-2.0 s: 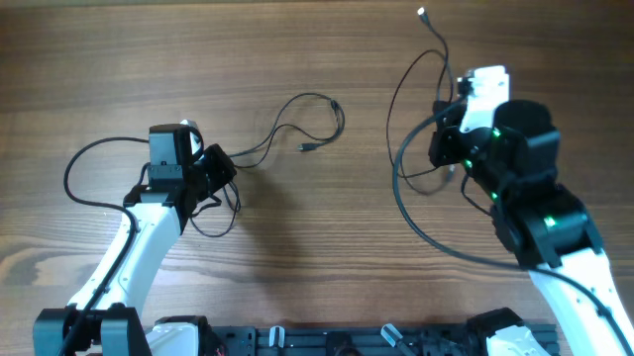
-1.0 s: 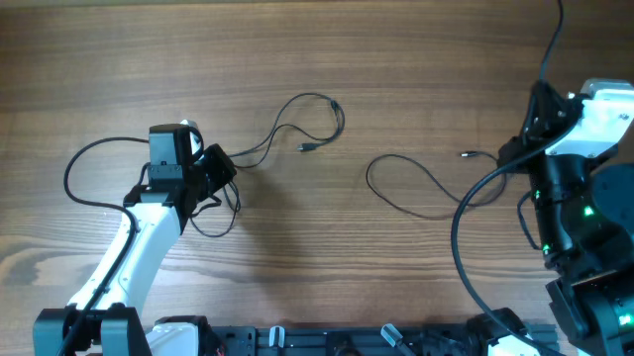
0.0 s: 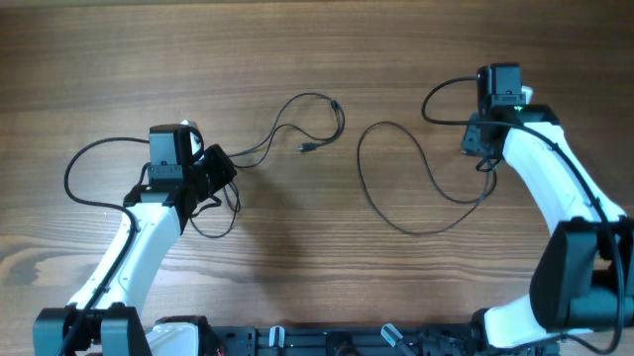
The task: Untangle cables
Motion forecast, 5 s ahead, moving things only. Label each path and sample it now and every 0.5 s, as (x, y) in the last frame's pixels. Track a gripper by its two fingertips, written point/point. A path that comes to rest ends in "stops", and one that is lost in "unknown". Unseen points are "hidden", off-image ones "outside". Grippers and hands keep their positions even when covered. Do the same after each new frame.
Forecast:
long black cable: (433, 178) (434, 178) (435, 178) (435, 178) (435, 178) (432, 177) (422, 175) (415, 173) (417, 175) (412, 181) (403, 186)
robot's right gripper: (491, 141)/(494, 142) (463, 156)/(492, 155) (457, 163)/(504, 157) (460, 141)/(511, 138) (476, 166)/(514, 167) (469, 158)/(501, 155) (475, 152)/(475, 152) (472, 136)/(472, 136) (488, 125)/(488, 125) (472, 181)/(473, 182) (446, 182)/(468, 204)

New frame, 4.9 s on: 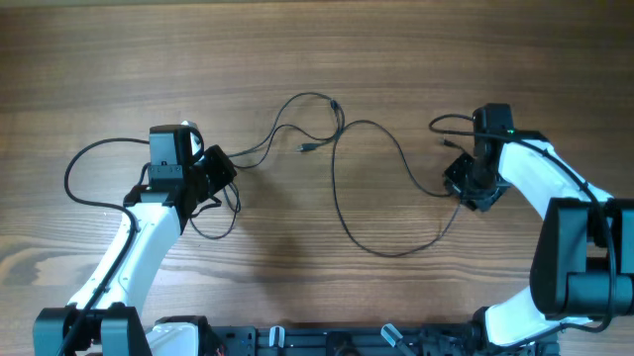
long black cable: (403, 186) (403, 188) (409, 177) (445, 165) (471, 164) (498, 167) (471, 166) (457, 167) (454, 168) (452, 168) hidden
robot's left gripper: (230, 165)/(230, 164) (230, 165)/(230, 164) (223, 171)/(238, 161) (214, 179)/(247, 155) stops
robot's right gripper: (450, 190)/(462, 201) (460, 194)/(461, 194) (460, 161)/(461, 162) (509, 128)/(510, 128) (602, 118)/(602, 118) outside (501, 92)/(503, 93) (475, 113)/(489, 125) (474, 106)/(487, 120) (472, 117)/(477, 120) (488, 124)/(489, 124)

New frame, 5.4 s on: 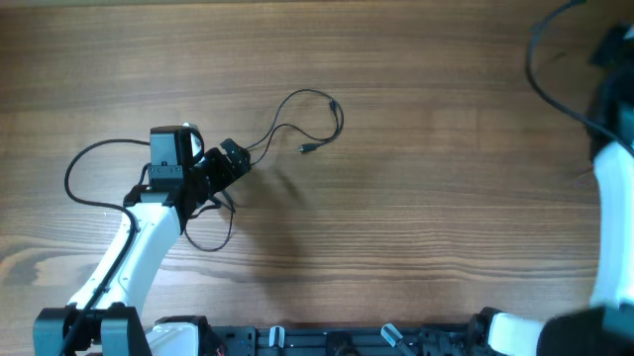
long black cable: hidden (624, 153) (604, 164) (585, 172) (575, 177) stops
robot's right gripper: outside outside (588, 113)/(604, 121) (569, 91)/(610, 119) (543, 99)/(574, 140) (423, 142)/(466, 166) (375, 177)/(424, 190) (355, 200)/(406, 205) (358, 197)/(409, 203) (359, 195)/(410, 202) (357, 191)/(408, 198)

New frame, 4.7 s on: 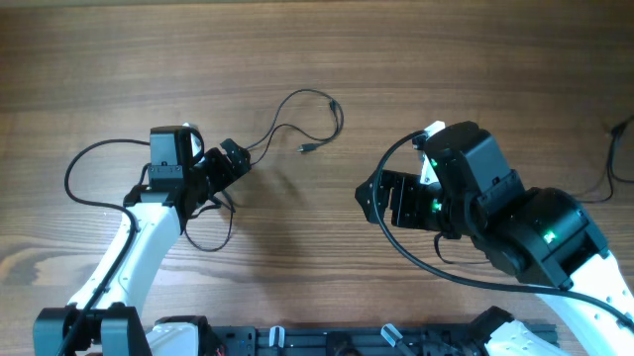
thick black USB cable: (275, 141) (275, 141) (275, 141) (275, 141) (275, 141) (276, 141) (281, 142) (302, 148) (336, 156) (331, 163) (316, 172)
thin black cable: (258, 172) (258, 172) (258, 172) (258, 172) (258, 172) (258, 172) (264, 173) (296, 180) (352, 185) (357, 189) (346, 187)
robot's left gripper: (214, 179)/(247, 155) (214, 179)/(247, 155) (214, 179)/(247, 155) (214, 179)/(247, 155) (214, 179)/(247, 155) (213, 168)/(246, 145) (244, 167)/(271, 147) (309, 161)/(315, 158) (387, 176)/(397, 177) (342, 191)/(376, 183) (288, 182)/(327, 172)
robot's right gripper: (358, 193)/(409, 200) (357, 191)/(408, 198) (363, 172)/(415, 182) (337, 144)/(387, 160) (324, 144)/(371, 159) (314, 150)/(359, 164) (311, 175)/(359, 188) (322, 188)/(373, 202) (411, 177)/(465, 199) (404, 180)/(458, 205) (384, 174)/(435, 200)

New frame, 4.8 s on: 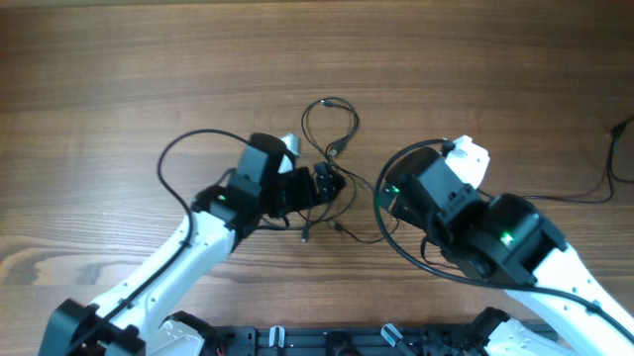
thick black USB cable: (319, 171) (312, 174) (308, 176) (308, 176) (308, 176) (310, 175) (312, 171) (313, 165) (279, 163) stops
thin black cable: (347, 187) (345, 187) (345, 187) (345, 187) (345, 187) (350, 173) (357, 164) (365, 158) (398, 173) (376, 163) (352, 160)
robot's left gripper: (305, 193)/(341, 182) (282, 172)/(323, 163) (226, 161)/(264, 135) (204, 188)/(238, 154) (203, 200)/(238, 166) (220, 198)/(259, 179) (247, 195)/(284, 191) (259, 192)/(260, 192) (204, 196)/(204, 196) (218, 192)/(218, 192) (227, 188)/(227, 187)
robot's right gripper: (390, 179)/(442, 204) (377, 174)/(428, 198) (349, 172)/(400, 190) (305, 166)/(344, 182) (300, 180)/(313, 186) (313, 174)/(313, 174) (310, 149)/(311, 149) (369, 140)/(369, 140) (452, 149)/(453, 149) (407, 146)/(408, 146) (358, 159)/(360, 159)

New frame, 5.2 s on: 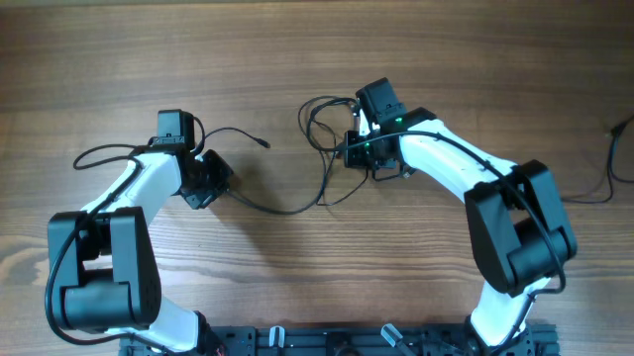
thin black cable: (343, 158) (340, 155) (340, 157) (340, 156) (344, 157) (369, 140) (469, 81) (542, 57) (541, 83) stops
robot's right gripper: (348, 158)/(350, 159) (337, 143)/(339, 143) (332, 143)/(340, 144) (325, 132)/(339, 133) (327, 146)/(328, 146) (359, 101)/(359, 101) (510, 3)/(510, 3) (570, 9)/(570, 9) (542, 54)/(559, 64) (540, 36)/(578, 67) (407, 83)/(445, 102)

